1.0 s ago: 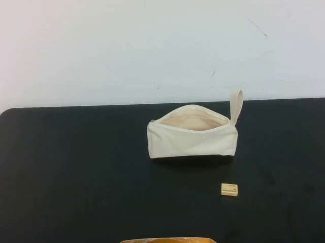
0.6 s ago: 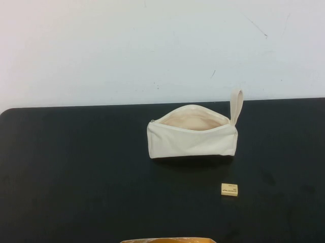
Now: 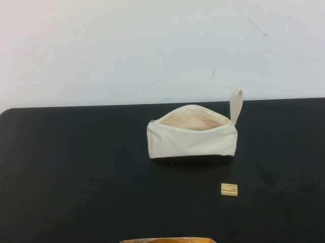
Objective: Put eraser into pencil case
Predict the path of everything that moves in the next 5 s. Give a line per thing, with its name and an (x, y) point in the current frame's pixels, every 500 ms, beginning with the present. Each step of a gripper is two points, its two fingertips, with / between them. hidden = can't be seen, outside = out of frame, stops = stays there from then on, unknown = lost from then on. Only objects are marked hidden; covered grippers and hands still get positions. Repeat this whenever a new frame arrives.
small yellow eraser: (230, 190) (230, 190) (230, 190) (230, 190) (230, 190) hidden (233, 192) (214, 133) (196, 102) hidden hidden
robot's right gripper: outside outside (293, 181)/(293, 181) (247, 198)/(246, 180) (231, 200)/(229, 181) (229, 199)/(228, 181) (236, 198)/(236, 189) (213, 120)/(218, 110) (191, 121)/(198, 110) (201, 88)/(205, 85) (294, 67)/(294, 67)

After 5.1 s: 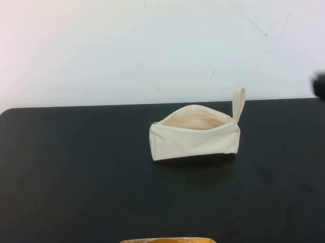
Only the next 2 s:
robot's right gripper: (315, 85)/(315, 85) outside outside outside outside

